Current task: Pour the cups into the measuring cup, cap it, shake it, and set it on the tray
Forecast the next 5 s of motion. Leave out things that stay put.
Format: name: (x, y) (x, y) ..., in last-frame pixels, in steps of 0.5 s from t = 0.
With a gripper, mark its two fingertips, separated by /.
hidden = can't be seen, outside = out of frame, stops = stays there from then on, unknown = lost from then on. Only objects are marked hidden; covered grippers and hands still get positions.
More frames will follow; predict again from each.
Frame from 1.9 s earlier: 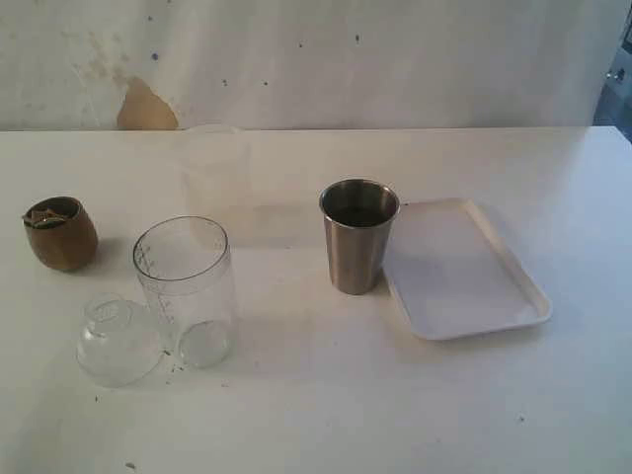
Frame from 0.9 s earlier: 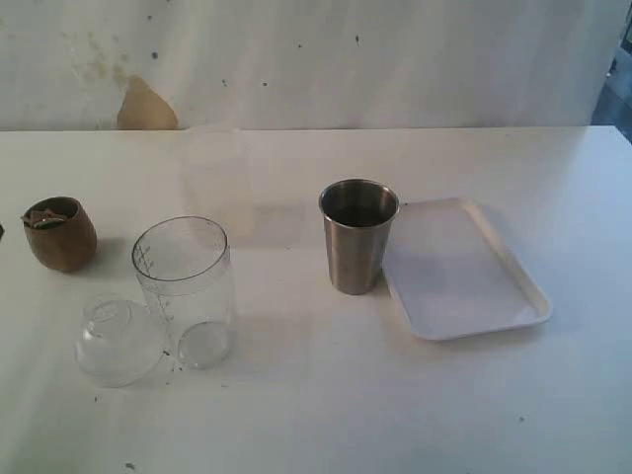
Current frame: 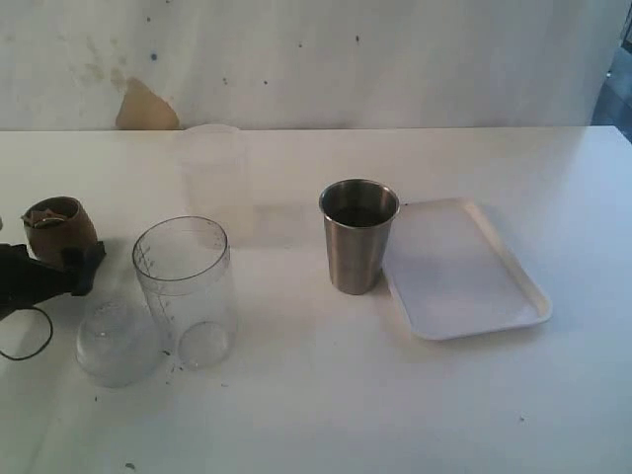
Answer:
brown wooden cup: (61, 234) (61, 233) (57, 215) (78, 147) (107, 135) (122, 150) (136, 143) (150, 153) (152, 157) stops
brown chunks and gold coins: (48, 217) (48, 217) (44, 198) (66, 134) (102, 133) (124, 149) (141, 145) (155, 163) (159, 171) (161, 174) (163, 178)
robot's left gripper: (17, 292)/(91, 280) (30, 277)/(101, 268) (39, 276)/(93, 269) (46, 138)/(102, 158) (81, 132)/(131, 183) (101, 150)/(145, 206) (111, 131)/(149, 197) (132, 138)/(159, 208) (137, 134)/(152, 208) (138, 136)/(147, 210) (145, 136)/(145, 208)

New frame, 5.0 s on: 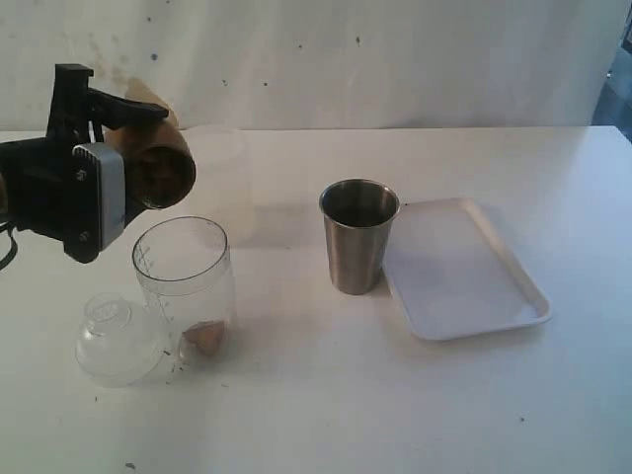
brown wooden cup: (150, 161) (160, 171) (168, 175) (172, 173) (175, 171) (174, 172) (169, 177) (176, 163) (182, 148) (184, 148) (184, 153)
brown chunks and gold coins: (163, 178) (170, 188) (176, 193) (178, 190) (190, 276) (199, 330) stops
robot's left gripper: (145, 136)/(145, 208) (161, 152)/(151, 221) (165, 151)/(150, 217) (172, 142)/(159, 209) (180, 141)/(160, 201) (182, 143)/(158, 200) (181, 153)/(149, 201) (184, 155)/(151, 203) (170, 116)/(197, 192) (178, 113)/(188, 191) (193, 123)/(174, 179)

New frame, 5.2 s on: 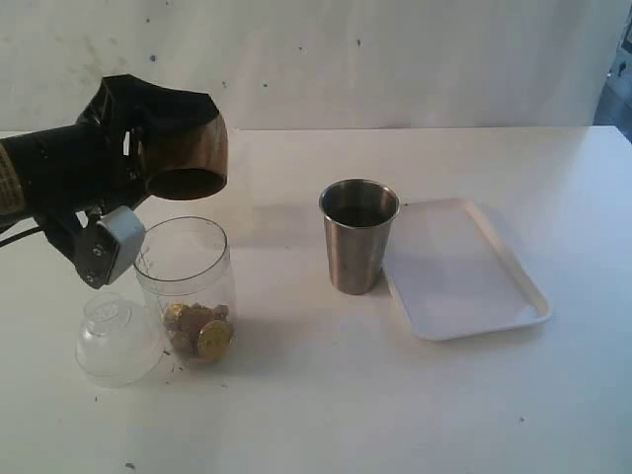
brown wooden cup: (184, 154) (137, 109) (91, 63) (44, 18) (71, 119) (93, 202) (102, 213) (110, 224) (110, 229) (110, 244) (110, 247)
robot's left gripper: (193, 124)/(172, 177) (188, 138)/(159, 186) (196, 152)/(165, 198) (19, 33)/(99, 57) (7, 201)/(75, 181) (72, 249)/(133, 244) (70, 267)/(131, 263) (88, 266)/(146, 264) (80, 269)/(139, 264) (66, 275)/(137, 266) (51, 212)/(123, 209)

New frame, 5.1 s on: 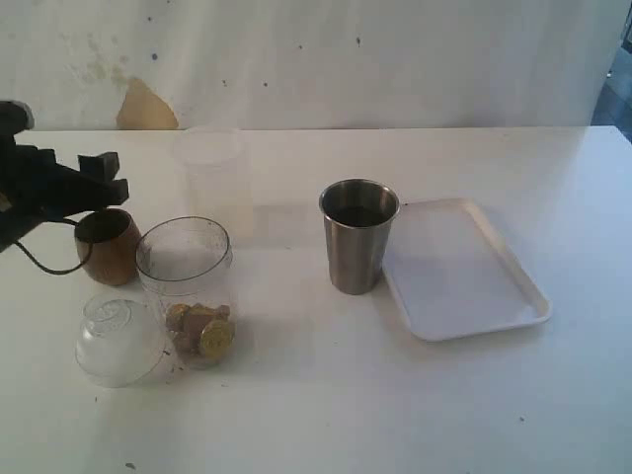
robot's left gripper: (52, 201)/(112, 199) (27, 158)/(27, 158) outside outside outside outside outside stops

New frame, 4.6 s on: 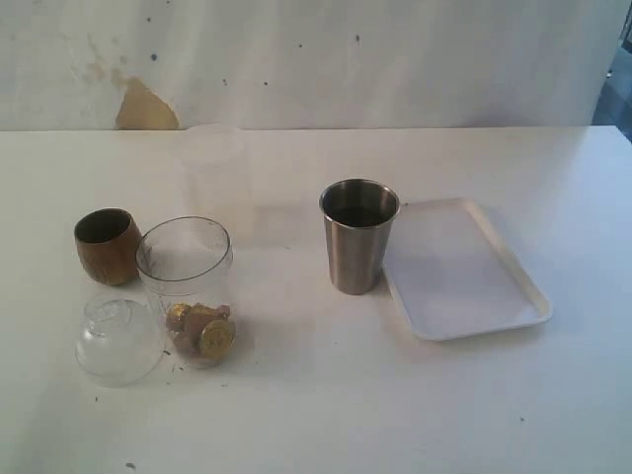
stainless steel cup: (358, 234) (358, 234) (358, 234) (358, 234) (355, 234) (349, 234) (347, 234) (347, 234) (347, 230) (334, 219) (293, 168)
robot's right gripper: outside (627, 203)/outside (409, 274)/(488, 232) (341, 295)/(395, 247) (300, 254)/(353, 210) (279, 250)/(333, 207) (287, 245)/(343, 208) (287, 246)/(343, 208) (298, 247)/(339, 219) (284, 254)/(322, 220) (247, 187)/(291, 147)

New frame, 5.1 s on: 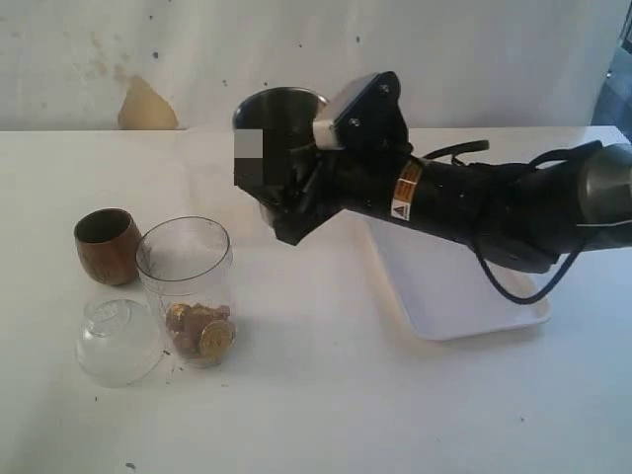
stainless steel cup: (283, 156) (248, 162) (228, 166) (231, 164) (239, 155) (236, 152) (233, 152) (224, 148) (215, 122) (217, 126) (217, 128)
robot's right gripper: (226, 187)/(271, 142) (194, 201)/(236, 144) (188, 222)/(215, 148) (202, 215)/(220, 139) (210, 203)/(227, 130) (207, 199)/(222, 127) (209, 197)/(218, 123) (206, 189)/(207, 114) (197, 162)/(196, 85) (200, 161)/(193, 85) (201, 160)/(190, 84)

